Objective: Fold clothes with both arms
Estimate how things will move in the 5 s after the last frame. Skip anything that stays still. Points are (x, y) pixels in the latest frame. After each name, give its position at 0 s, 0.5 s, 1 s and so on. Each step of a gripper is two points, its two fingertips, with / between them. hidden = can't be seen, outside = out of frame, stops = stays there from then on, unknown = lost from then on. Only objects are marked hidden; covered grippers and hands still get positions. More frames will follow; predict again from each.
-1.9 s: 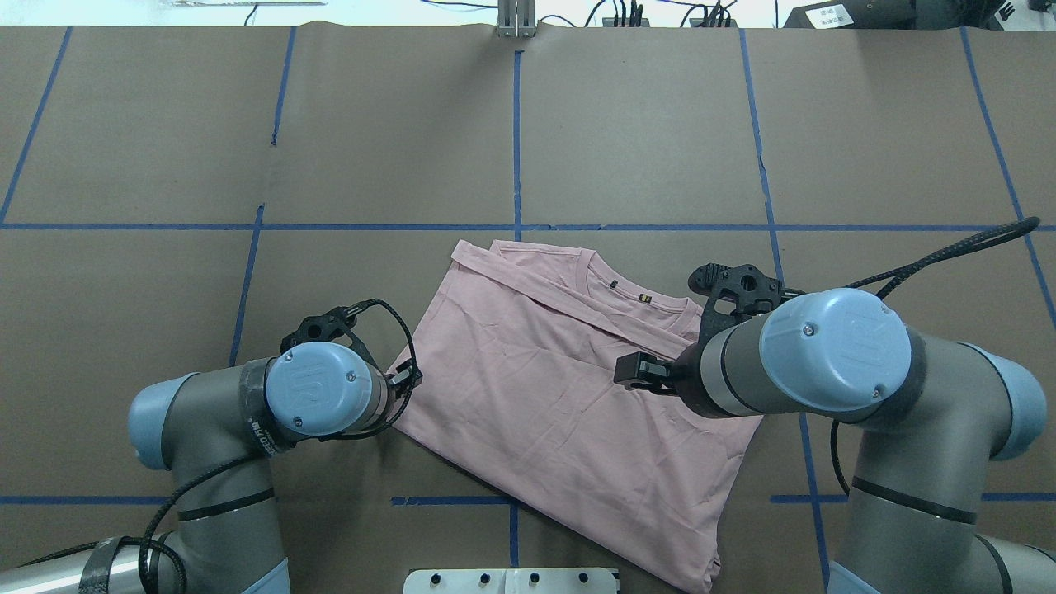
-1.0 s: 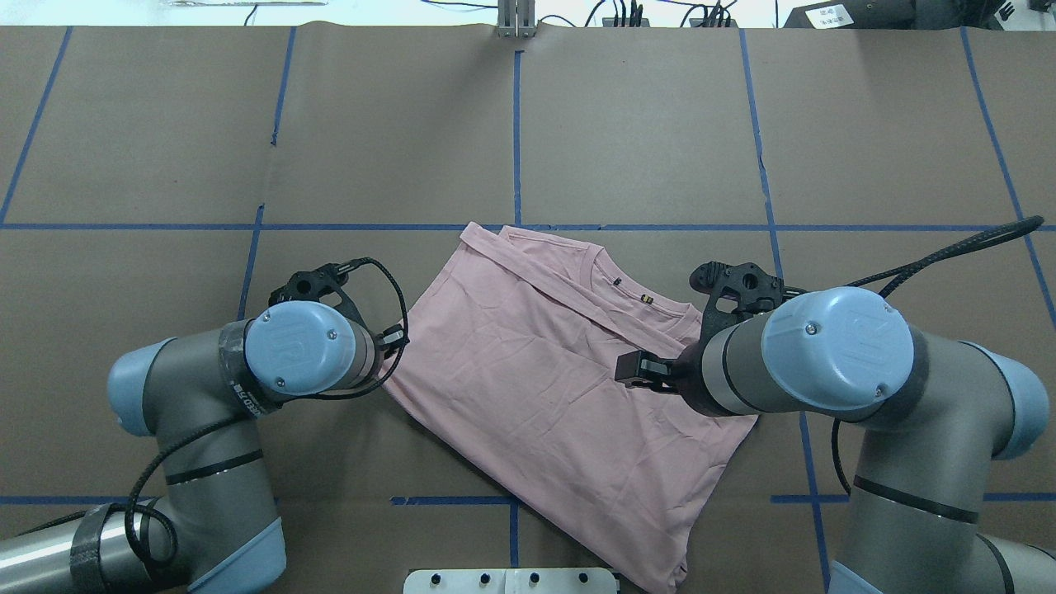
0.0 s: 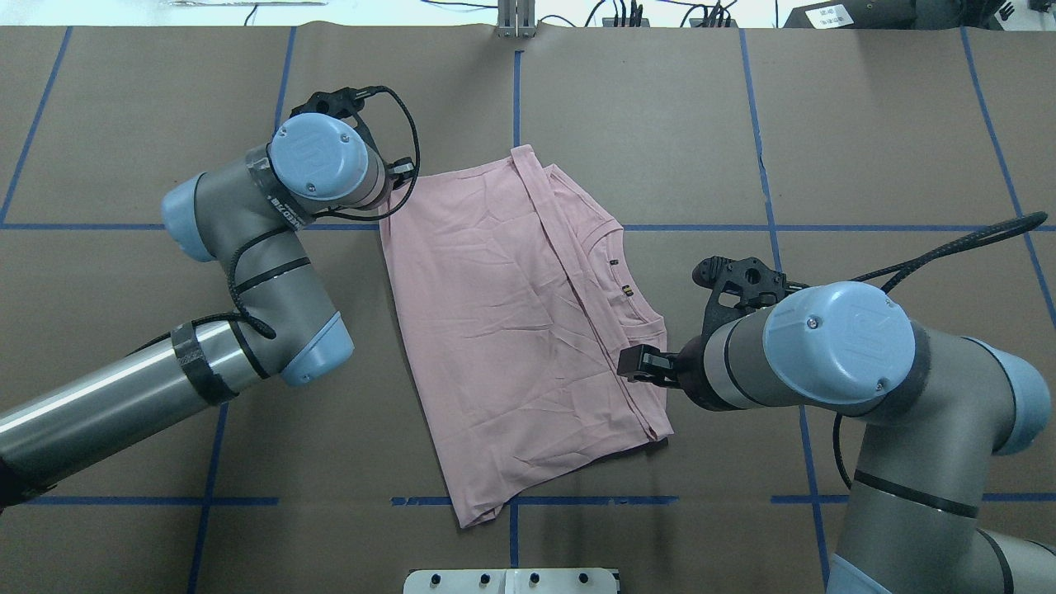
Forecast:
pink shirt: (512, 330) (512, 306) (511, 296) stops
robot's left gripper: (384, 195)/(385, 195) (419, 153)/(420, 153) (411, 136)/(423, 133) (388, 159)/(439, 140) (346, 246)/(401, 215) (353, 375)/(405, 334) (378, 461)/(427, 416) (384, 468)/(431, 425) (382, 462)/(426, 421) (384, 466)/(426, 428) (397, 459)/(420, 437)
robot's right gripper: (632, 375)/(702, 391) (637, 364)/(706, 381) (640, 361)/(708, 377) (636, 356)/(704, 373) (634, 352)/(702, 369) (621, 345)/(690, 362) stops

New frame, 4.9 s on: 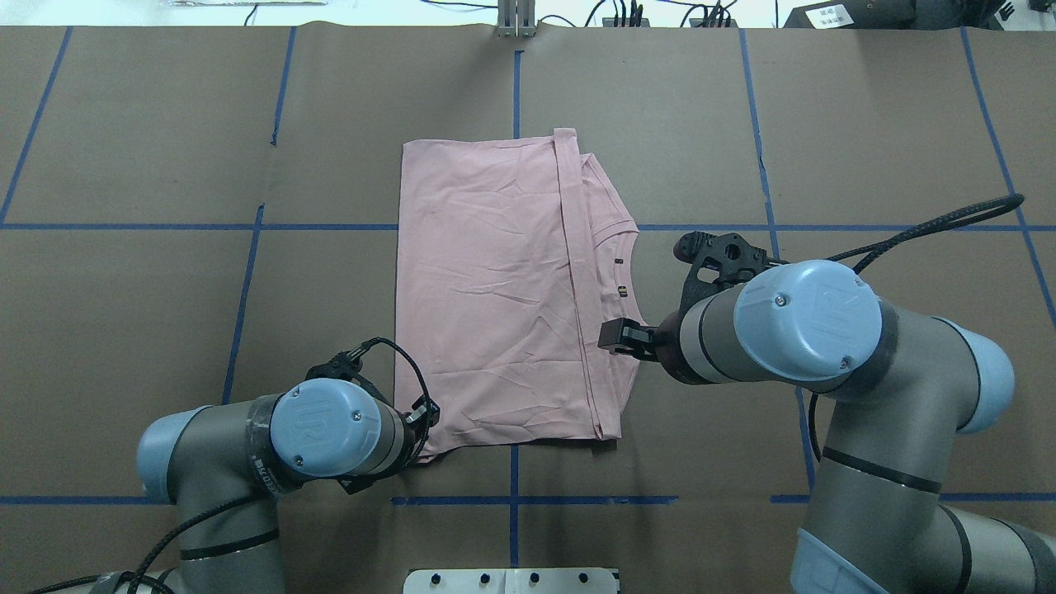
pink shirt: (510, 294) (510, 294) (510, 294) (510, 294) (510, 294) (510, 294) (510, 294) (515, 292) (515, 294) (506, 313) (494, 347)
robot's left gripper: (392, 462)/(424, 433) (410, 447)/(410, 447) (412, 435)/(413, 434) (409, 429)/(410, 428) (407, 423)/(408, 422) (407, 420)/(408, 419) (406, 416)/(407, 415) (405, 413)/(406, 412) (404, 413)/(405, 412) (407, 448)/(408, 447) (406, 532)/(407, 532)
robot's right gripper: (615, 347)/(683, 364) (616, 345)/(685, 362) (616, 352)/(683, 370) (590, 377)/(652, 402) (571, 387)/(629, 415) (576, 399)/(632, 425) (581, 403)/(631, 426) (601, 415)/(610, 419) (599, 413)/(603, 415) (591, 408)/(595, 410) (588, 430)/(592, 432)

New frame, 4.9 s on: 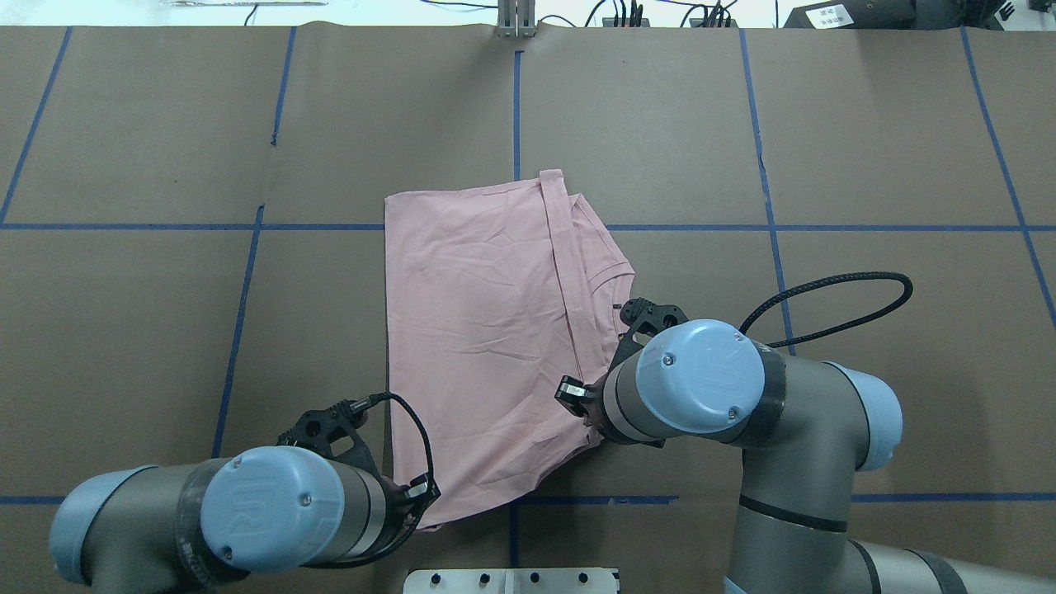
pink shirt: (495, 338) (489, 376) (492, 377) (490, 350) (494, 344) (499, 320) (499, 289) (497, 269) stops
robot's left gripper: (407, 513)/(408, 512) (401, 554)/(403, 553) (391, 477)/(392, 476) (385, 443)/(386, 443) (394, 439)/(395, 438) (386, 361)/(387, 360) (370, 248)/(382, 240) (331, 209)/(382, 178) (323, 195)/(376, 166) (184, 130)/(246, 118) outside
robot's right gripper: (589, 420)/(593, 422) (584, 472)/(588, 474) (584, 465)/(589, 466) (575, 424)/(580, 426) (574, 388)/(578, 389) (565, 313)/(569, 315) (544, 208)/(547, 209) (542, 168)/(570, 181) (545, 123)/(598, 143) (690, 100)/(752, 101) (950, 172)/(1018, 156)

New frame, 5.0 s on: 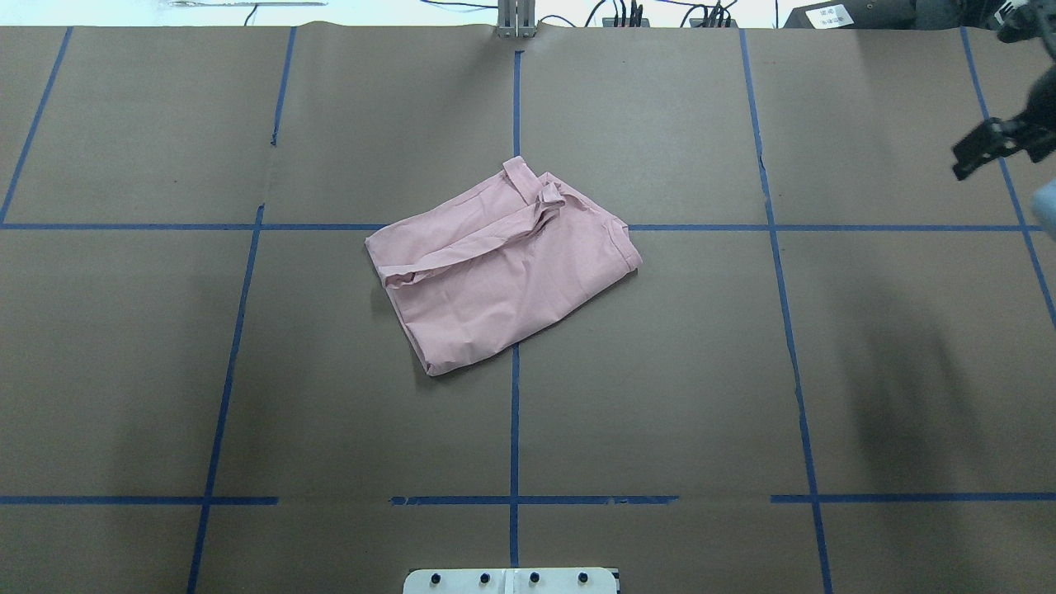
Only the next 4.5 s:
robot's right gripper: (960, 176)/(1028, 159) outside outside outside outside outside outside stops

